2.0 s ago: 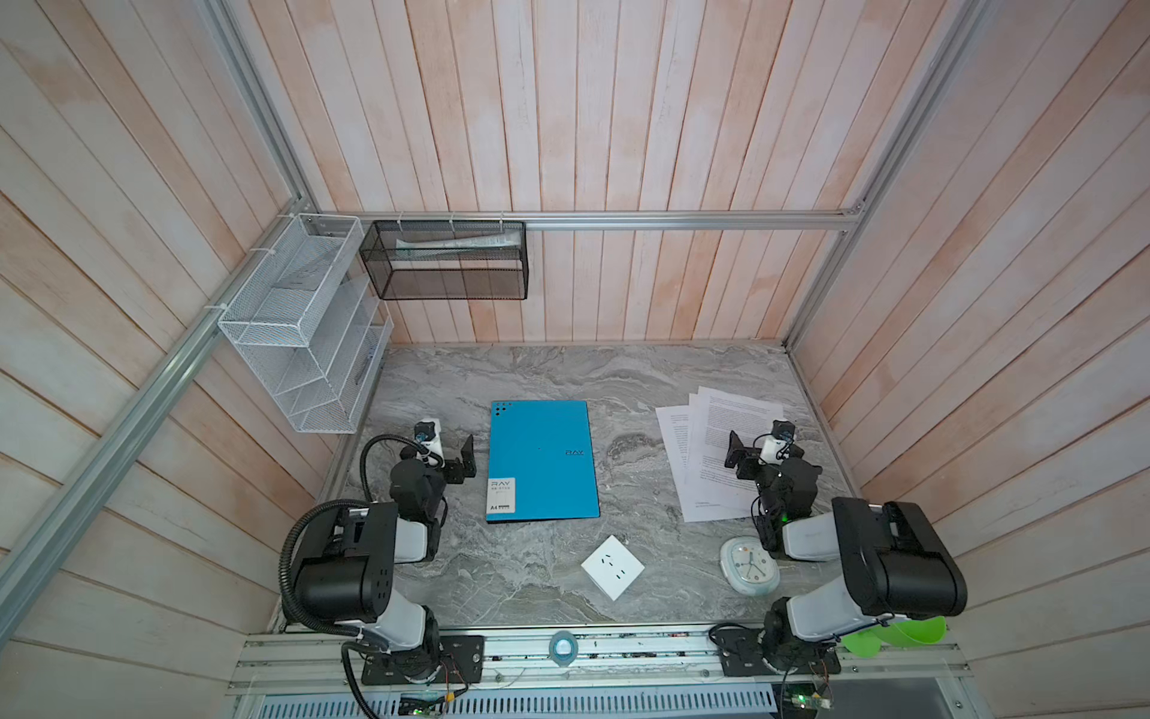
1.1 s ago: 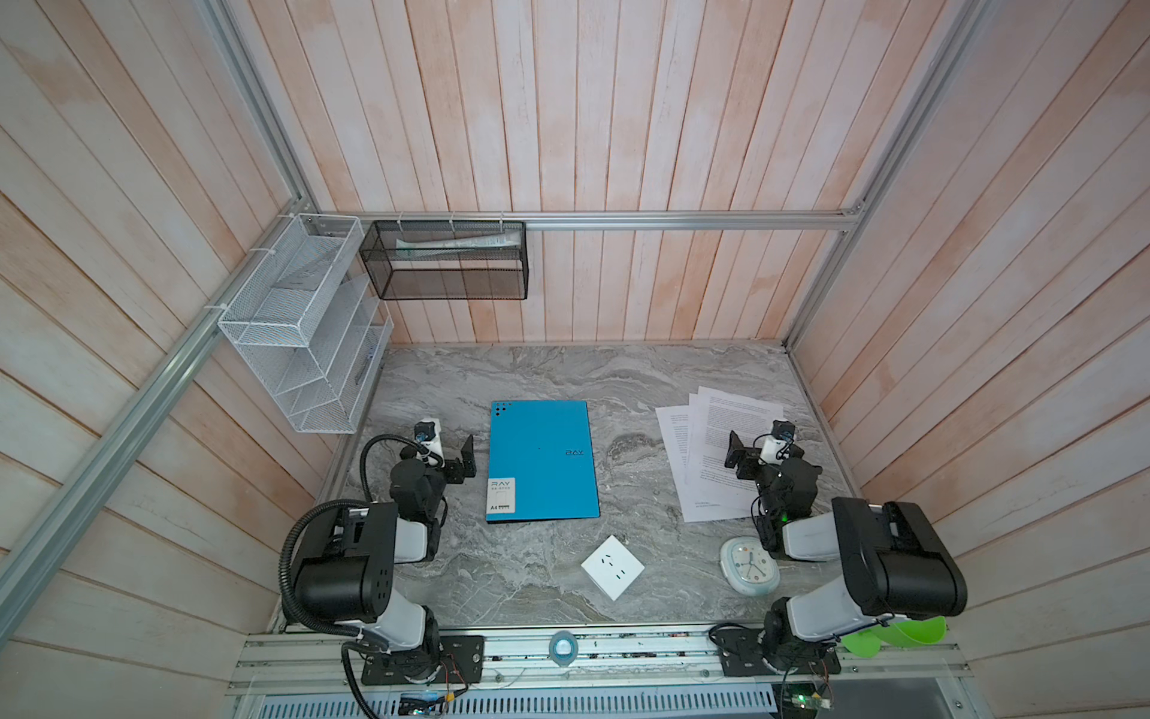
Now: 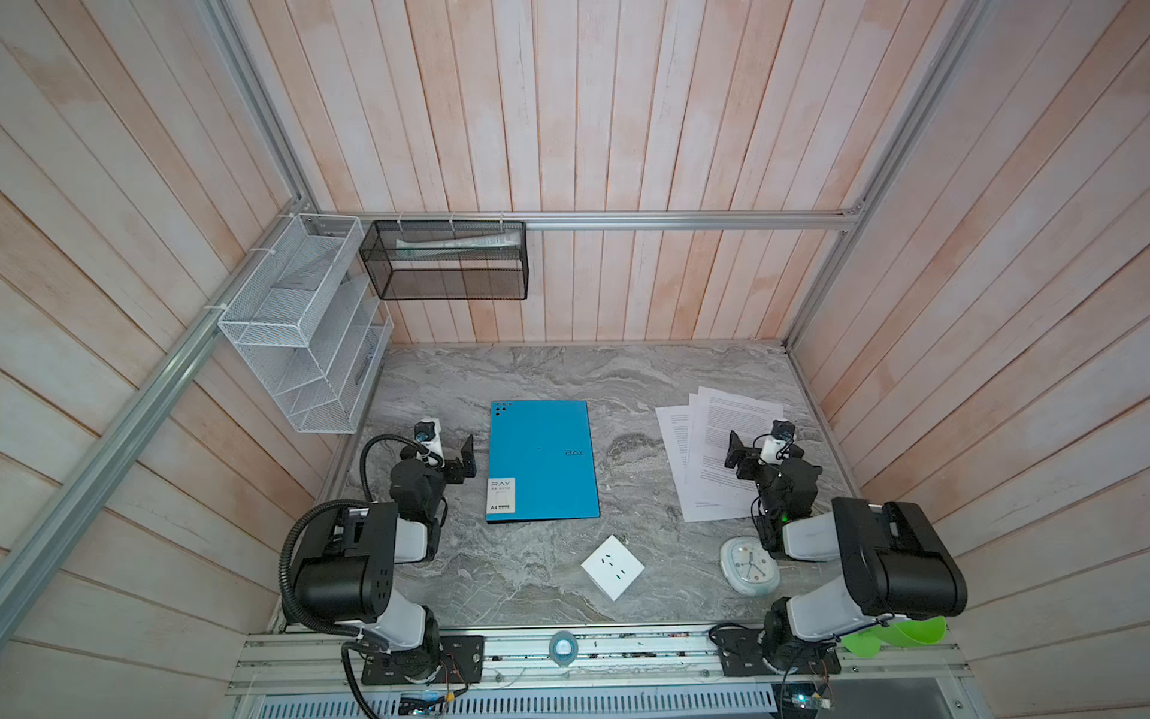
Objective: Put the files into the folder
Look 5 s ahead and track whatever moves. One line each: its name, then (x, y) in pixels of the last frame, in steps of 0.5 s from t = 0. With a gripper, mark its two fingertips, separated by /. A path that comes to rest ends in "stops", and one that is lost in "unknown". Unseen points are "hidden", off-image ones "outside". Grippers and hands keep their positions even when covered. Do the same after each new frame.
robot's left gripper: (428, 436)/(470, 437) (427, 406)/(470, 410) (475, 444)/(505, 477) (496, 509)/(506, 556) (502, 489)/(511, 528) (505, 487)/(511, 514) (503, 493)/(505, 498) (495, 484)/(503, 512) (502, 484)/(504, 508) (506, 491)/(506, 491) (506, 479)/(507, 484)
robot's right gripper: (733, 433)/(776, 436) (734, 432)/(777, 436) (756, 374)/(798, 387) (716, 411)/(754, 424) (716, 415)/(752, 429) (715, 414)/(752, 429) (680, 419)/(708, 431) (626, 441)/(647, 452) (619, 444)/(639, 456) (613, 447)/(632, 459) (600, 458)/(618, 472)

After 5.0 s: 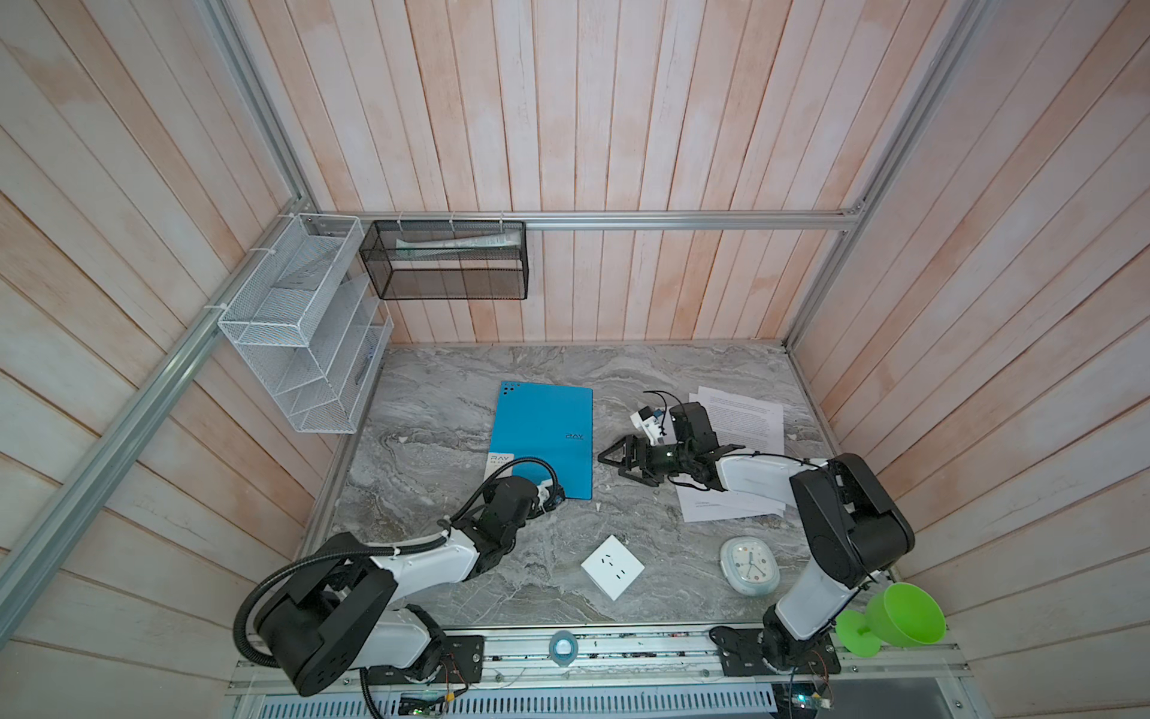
blue folder with black interior: (541, 439) (541, 439) (541, 439) (544, 440) (552, 437) (553, 437) (554, 436) (555, 432) (551, 422) (544, 413) (536, 405)
robot's left gripper: (506, 479)/(507, 484) (473, 434)/(497, 446) (479, 460)/(504, 458) (491, 480)/(513, 472) (530, 488)/(548, 480) (504, 460)/(523, 455) (503, 461)/(523, 455) (502, 460)/(521, 455) (497, 458)/(516, 453) (491, 457)/(511, 451) (482, 444)/(504, 439)
robot's right gripper: (600, 458)/(618, 472) (586, 457)/(606, 471) (557, 471)/(579, 485) (545, 478)/(568, 496) (549, 479)/(571, 501) (558, 469)/(575, 494) (567, 454)/(578, 481) (572, 443)/(579, 468) (569, 441)/(577, 458) (568, 444)/(573, 448) (544, 431)/(552, 432)

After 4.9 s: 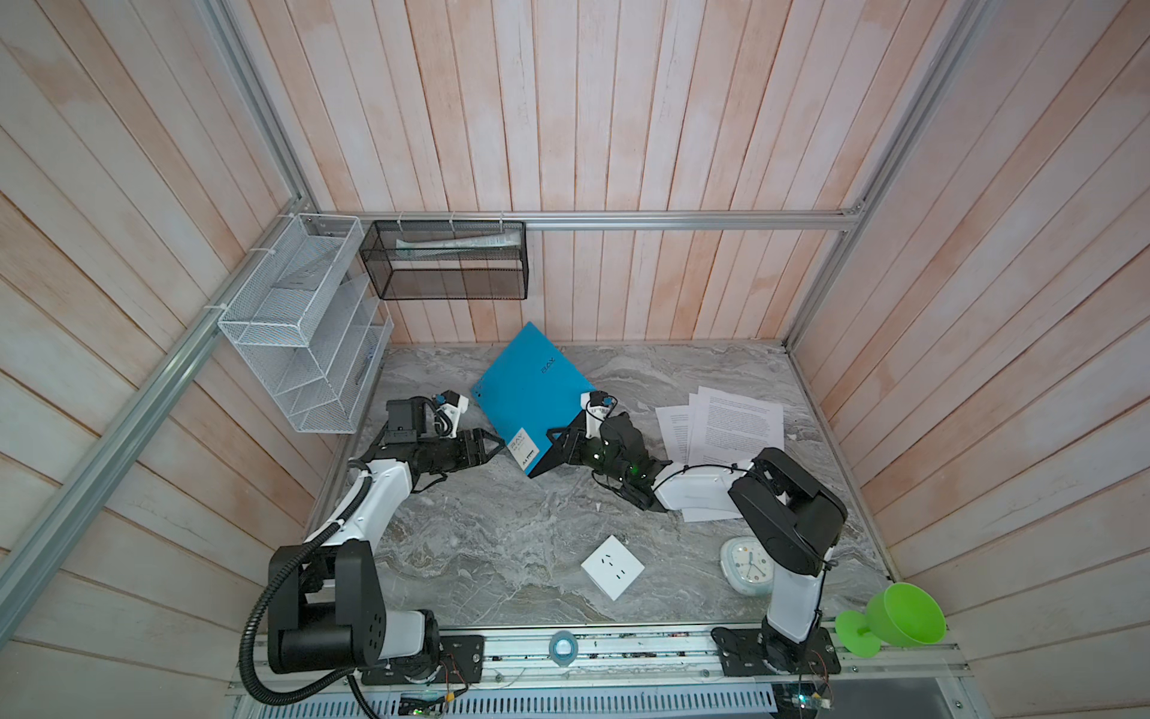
blue folder with black interior: (537, 404) (530, 407) (522, 414) (517, 423) (516, 424) (514, 425) (510, 425) (517, 431) (545, 444) (548, 453) (550, 459)
robot's left gripper: (483, 450)/(504, 444) (473, 383)/(499, 379) (490, 373)/(518, 361) (484, 367)/(516, 355) (469, 378)/(498, 370) (466, 372)/(480, 369) (452, 370)/(455, 370) (457, 374)/(458, 374) (476, 391)/(476, 391) (450, 431)/(457, 426) (430, 443)/(446, 432)
robot's right gripper: (548, 432)/(554, 433) (531, 433)/(543, 430) (514, 444)/(528, 437) (490, 442)/(505, 430) (480, 448)/(496, 435) (484, 448)/(500, 434) (498, 443)/(516, 429) (525, 433)/(545, 423) (568, 429)/(586, 427) (588, 460)/(607, 459) (596, 463)/(613, 463)

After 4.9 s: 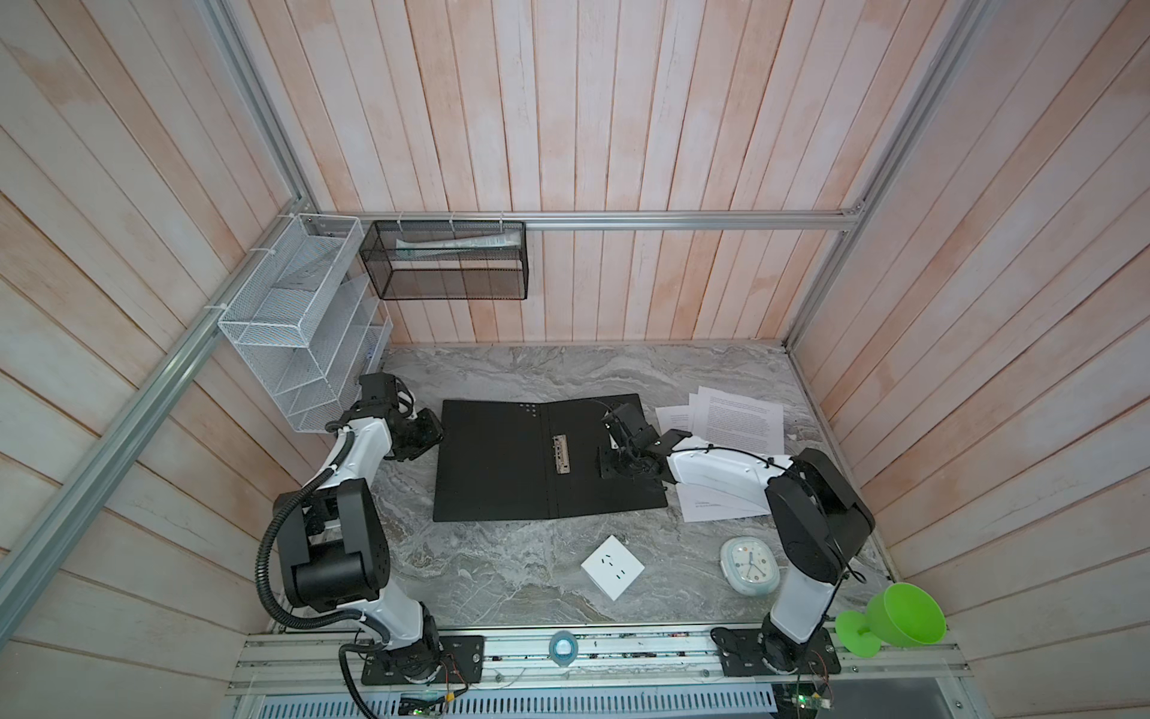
robot's left gripper: (433, 443)/(448, 433) (447, 430)/(461, 423) (510, 452)/(511, 452) (522, 470)/(522, 470) (523, 481)/(523, 481) stops
robot's right gripper: (596, 463)/(613, 463) (596, 468)/(611, 467) (578, 451)/(589, 449) (555, 472)/(561, 470) stops

